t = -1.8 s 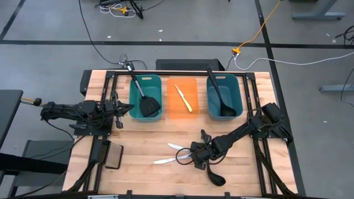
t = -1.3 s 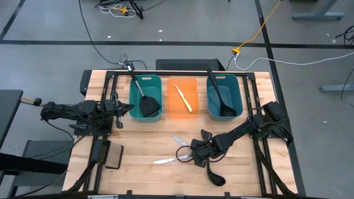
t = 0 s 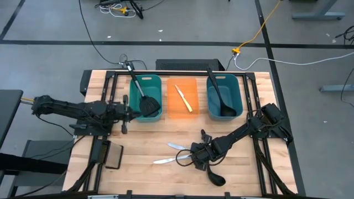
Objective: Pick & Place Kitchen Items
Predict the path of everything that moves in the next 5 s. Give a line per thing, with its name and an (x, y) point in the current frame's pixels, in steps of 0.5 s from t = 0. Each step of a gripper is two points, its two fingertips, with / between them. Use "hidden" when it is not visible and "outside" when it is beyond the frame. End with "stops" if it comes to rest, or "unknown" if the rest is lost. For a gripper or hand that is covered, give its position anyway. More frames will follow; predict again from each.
robot's left gripper: (144, 114)/(144, 114) (156, 124)/(156, 124) (163, 133)/(163, 133) (165, 136)/(165, 137) (164, 136)/(164, 136) (168, 142)/(168, 142) (167, 141)/(167, 141) (167, 140)/(167, 140) (166, 141)/(166, 141) stops
robot's right gripper: (198, 152)/(198, 149) (196, 146)/(197, 143) (196, 145)/(196, 142) (196, 144)/(196, 142) (196, 145)/(196, 142) (196, 145)/(196, 142) (196, 146)/(196, 143) (196, 146)/(196, 143) (196, 146)/(196, 143) (198, 146)/(198, 141) (198, 145)/(198, 141)

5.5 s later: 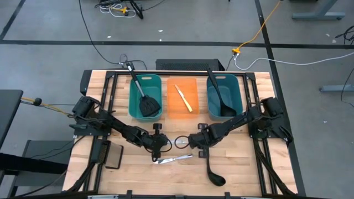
silver table knife: (186, 142) (186, 142) (184, 136) (183, 132) (183, 132) (183, 135) (179, 138) stops
robot's right gripper: (199, 144)/(199, 141) (199, 143)/(199, 141) (196, 141)/(196, 140) (189, 135)/(189, 133) (190, 138)/(192, 133) (191, 138)/(191, 135) (189, 141)/(189, 138) (185, 143)/(185, 141) (185, 143)/(185, 140) (186, 142)/(186, 137) (192, 142)/(191, 136)

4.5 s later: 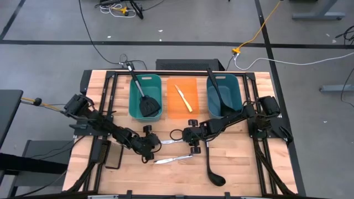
robot's left gripper: (157, 142)/(157, 142) (157, 142)/(157, 142) (157, 143)/(157, 143) (158, 142)/(158, 142) (159, 144)/(159, 145) (161, 141)/(161, 145) (162, 137)/(162, 146) (162, 137)/(162, 146) (160, 137)/(160, 146) (161, 136)/(161, 144) (162, 139)/(162, 142)
robot's right gripper: (186, 142)/(186, 137) (192, 142)/(191, 136) (193, 142)/(193, 137) (193, 140)/(193, 137) stops

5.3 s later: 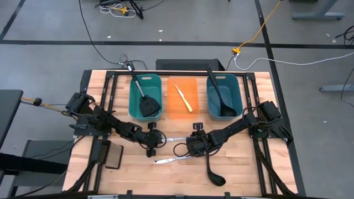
robot's left gripper: (162, 139)/(162, 142) (162, 140)/(162, 143) (162, 143)/(162, 146) (162, 144)/(162, 144) (162, 143)/(161, 143) (162, 142)/(162, 143) (155, 134)/(155, 138) (137, 121)/(137, 121) (133, 113)/(133, 113) (139, 117)/(139, 117) (138, 119)/(138, 119)
robot's right gripper: (192, 138)/(192, 135) (192, 137)/(192, 135) (192, 137)/(192, 134) (192, 135)/(192, 133) (190, 139)/(190, 135) (191, 140)/(191, 139) (191, 139)/(191, 138) (190, 139)/(190, 138) (188, 140)/(188, 139) (187, 141)/(187, 140) (185, 137)/(185, 136)

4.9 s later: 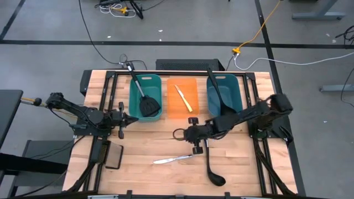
silver table knife: hidden hidden (225, 93) (222, 89) (207, 82) (193, 75) hidden hidden hidden hidden hidden
robot's right gripper: (185, 139)/(185, 138) (199, 121)/(199, 120) (221, 106)/(222, 105) (223, 106)/(223, 105) (225, 91)/(225, 91) (207, 90)/(207, 90) (193, 99)/(194, 98) (192, 103)/(192, 103) (191, 104)/(192, 103) (188, 104)/(189, 104) (189, 106)/(190, 105)

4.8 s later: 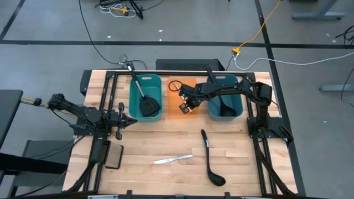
robot's right gripper: (190, 106)/(190, 105) (190, 107)/(191, 107) (189, 107)/(190, 107) (191, 108)/(191, 107) (190, 107)/(191, 106) (188, 108)/(189, 107) (185, 102)/(187, 100) (187, 90)/(187, 90) (209, 91)/(209, 91) (223, 100)/(223, 100) (221, 104)/(221, 104)

